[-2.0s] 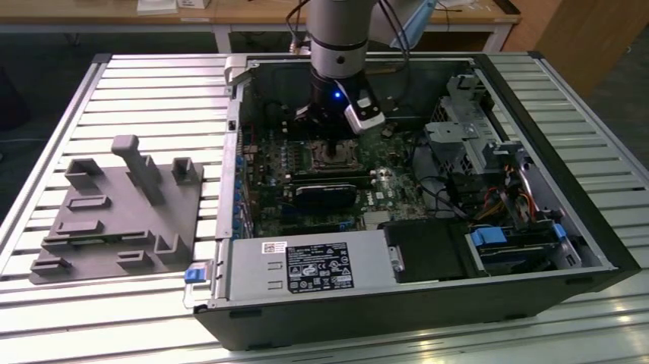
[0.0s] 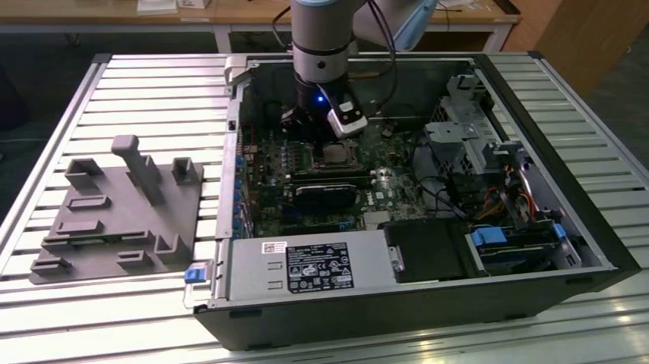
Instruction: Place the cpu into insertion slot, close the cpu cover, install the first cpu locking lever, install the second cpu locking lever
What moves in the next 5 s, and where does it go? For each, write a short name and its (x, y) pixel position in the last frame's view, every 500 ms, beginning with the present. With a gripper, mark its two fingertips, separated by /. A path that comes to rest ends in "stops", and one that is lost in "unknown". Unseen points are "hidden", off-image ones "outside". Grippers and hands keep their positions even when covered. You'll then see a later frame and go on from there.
gripper: (319, 159)/(319, 159) (319, 160)/(319, 160) (319, 158)/(319, 158) (319, 155)/(319, 155) (320, 152)/(319, 152) (320, 147)/(320, 147) (321, 143)/(320, 143) (320, 142)/(320, 142) (315, 142)/(315, 142) (310, 142)/(310, 142) (306, 143)/(306, 143)

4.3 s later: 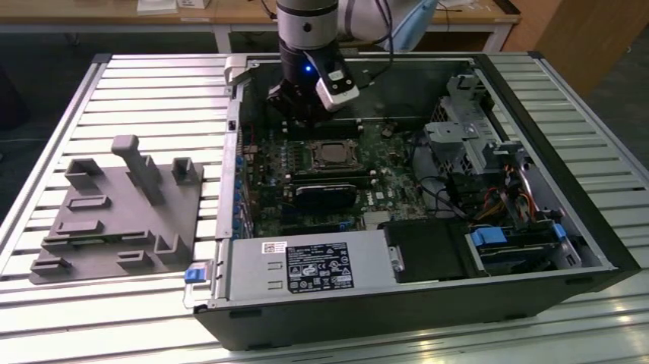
gripper: (312, 142)/(312, 142) (307, 143)/(307, 143) (305, 143)/(304, 143) (304, 143)/(304, 143) (311, 142)/(311, 142) (320, 142)/(319, 142) (325, 142)/(324, 142) (332, 141)/(332, 141) stops

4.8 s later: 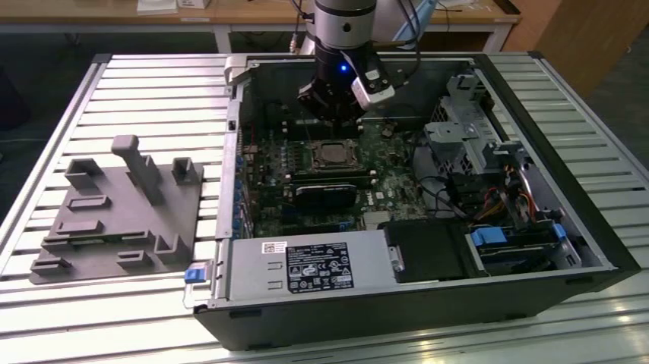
gripper: (337, 141)/(336, 141) (337, 141)/(336, 141) (337, 141)/(336, 141) (334, 141)/(334, 141) (330, 141)/(329, 141) (325, 142)/(324, 142) (319, 142)/(319, 142) (313, 142)/(313, 142) (309, 143)/(308, 143) (305, 143)/(305, 143) (301, 140)/(301, 140)

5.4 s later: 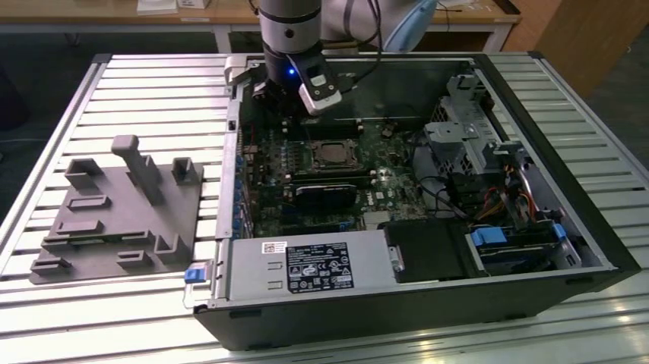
thin metal cpu locking lever: (306, 128) (306, 128) (306, 128) (307, 128) (308, 128) (310, 128) (321, 131) (328, 133) stops
gripper: (299, 136)/(299, 136) (297, 131)/(296, 131) (296, 125)/(295, 125) (296, 124)/(296, 124) (300, 124)/(300, 124) (307, 124)/(307, 124) (314, 124)/(314, 124) (320, 124)/(319, 124) (321, 125)/(321, 125) (322, 126)/(322, 126) (325, 129)/(325, 129)

